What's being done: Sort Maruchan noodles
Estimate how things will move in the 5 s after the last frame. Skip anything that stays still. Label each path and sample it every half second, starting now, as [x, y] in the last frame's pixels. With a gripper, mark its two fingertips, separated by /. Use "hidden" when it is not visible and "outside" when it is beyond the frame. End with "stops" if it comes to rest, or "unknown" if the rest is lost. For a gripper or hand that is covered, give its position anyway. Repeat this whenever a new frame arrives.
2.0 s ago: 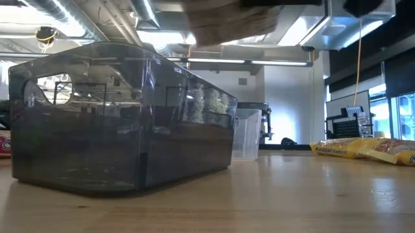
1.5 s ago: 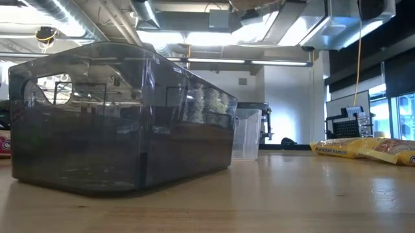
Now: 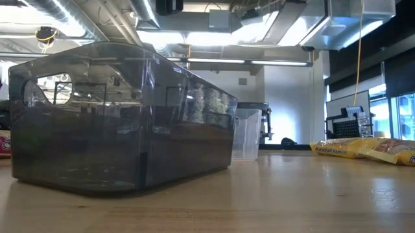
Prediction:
red ramen packet: hidden hidden hidden hidden hidden hidden [197, 9] [195, 30] [195, 30] [194, 26] [197, 29]
robot's left gripper: outside outside outside outside outside outside outside [180, 15]/[180, 7] [180, 10]/[180, 1] stops
robot's right gripper: outside outside outside outside outside [240, 1]/[236, 11] [267, 36]/[261, 41] outside/[241, 6] outside/[201, 15] [189, 2]/[190, 23] [188, 8]/[189, 14]

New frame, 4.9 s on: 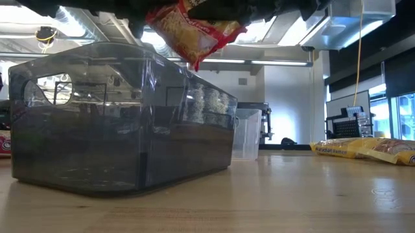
red ramen packet: [196, 28] [204, 33] [214, 50] [220, 93] hidden hidden hidden hidden hidden hidden hidden
dark gray plastic bin: [126, 118] [126, 118] [126, 118] [126, 118] [126, 118] [126, 118] [126, 118] [126, 118] [126, 118] [126, 118] [144, 119]
clear plastic bin: [219, 134] [219, 134] [219, 134] [219, 134] [219, 134] [219, 134] [219, 134] [219, 134] [206, 134] [206, 134] hidden
robot's left gripper: [181, 8]/outside [157, 28]/[155, 15] [144, 65]/[143, 56] [145, 75]/[145, 66] [146, 74]/[147, 66] [146, 73]/[147, 66] [148, 73]/[149, 65] [160, 116]/[164, 114] [167, 124]/[172, 123] [133, 114]/[134, 109] [85, 138]/[72, 129]
robot's right gripper: [188, 7]/[188, 13] [196, 18]/[197, 22] [206, 43]/[208, 43] [205, 93]/[205, 94] [204, 114]/[205, 114] [203, 114]/[204, 114] [222, 81]/[222, 85] [269, 116]/[268, 117] [243, 115]/[243, 115] [261, 98]/[261, 98] [259, 106]/[259, 106]

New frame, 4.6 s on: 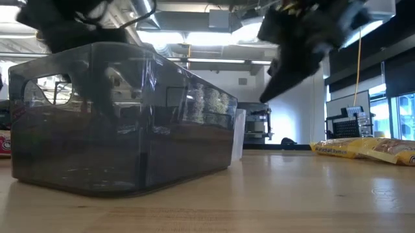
dark gray plastic bin: [126, 118] [148, 120] [169, 121] [196, 124] [196, 124] [196, 124] [196, 124] [196, 124] [196, 124] [195, 124] [182, 124]
yellow ramen packet: [397, 151] [397, 151] [397, 151] [397, 151] [397, 152] [397, 153] [385, 156] [372, 159] [372, 159] [372, 160] [370, 162]
robot's left gripper: [114, 119]/[111, 113] [84, 142]/[70, 133] [125, 141]/[120, 133] [140, 136]/[139, 128] [114, 121]/[109, 106] [108, 101]/[100, 77] [85, 59]/[61, 17] outside outside [376, 125]/outside [358, 145]/[398, 146]
robot's right gripper: [263, 94]/[263, 94] [254, 111]/[254, 111] [245, 113]/[245, 113] [264, 123]/[264, 123] [360, 103]/[361, 103] [385, 142]/[395, 133] [370, 132]/[373, 142] [371, 91]/[355, 119] outside/[412, 133] outside/[413, 151] [397, 133]/[395, 162]

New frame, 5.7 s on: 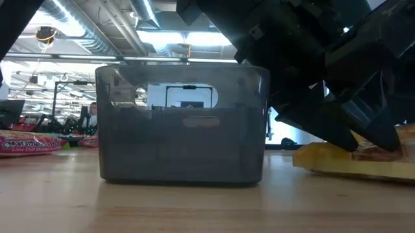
yellow ramen packet: [368, 157] [375, 150] [391, 50] [311, 3] [283, 16] [255, 30] [250, 32] [240, 33] [221, 59] [200, 90] [197, 106]
robot's left gripper: [353, 145]/[389, 146] [357, 133]/[395, 131] [273, 17]/outside outside [216, 9]/outside [238, 34]/[244, 3] [241, 44]/[245, 23] [236, 43]/[238, 32] [197, 72]/[197, 69] [199, 98]/[198, 97] [202, 121]/[202, 121]
robot's right gripper: [382, 119]/[376, 157] [377, 114]/[372, 129] outside/[405, 50] outside [260, 23]/[257, 32] [254, 16]/[251, 25] [252, 14]/[249, 23] [256, 6]/[251, 25] [299, 46]/[292, 61] [299, 66]/[295, 77] [298, 66]/[295, 77]

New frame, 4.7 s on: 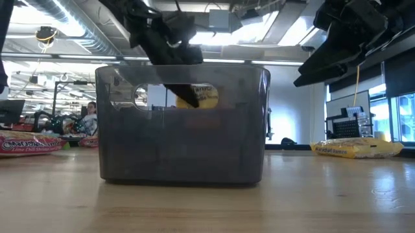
yellow ramen packet: [197, 100] [197, 111] [197, 121] [196, 124] [196, 121] [196, 120] hidden hidden hidden hidden hidden
robot's left gripper: [198, 106]/[198, 105] [202, 126]/[202, 127] [201, 117]/[201, 118] [199, 118]/[201, 118] [199, 115]/[201, 114] [201, 79]/[202, 74] [201, 83]/[202, 79] [217, 115]/[219, 113] [216, 133]/[217, 132] [217, 134]/[217, 134] [221, 111]/[221, 111]

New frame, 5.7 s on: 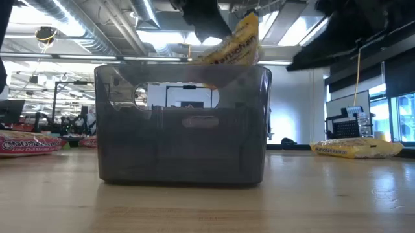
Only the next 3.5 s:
yellow ramen packet: [230, 52] [238, 36] [236, 34] [237, 30] [252, 36] [255, 42] [250, 39] [232, 32]
robot's left gripper: [232, 39]/[232, 39] [245, 17]/[245, 17] [245, 13]/[245, 13] [246, 12]/[246, 10] outside [240, 27]/[241, 16] [244, 47]/[246, 38] [240, 45]/[241, 40]
robot's right gripper: [294, 52]/[288, 62] [281, 23]/[268, 6] [251, 33]/[240, 4] [247, 21]/[244, 13] [262, 2]/[261, 2] [260, 27]/[261, 30] [257, 17]/[258, 21] [259, 7]/[259, 17]

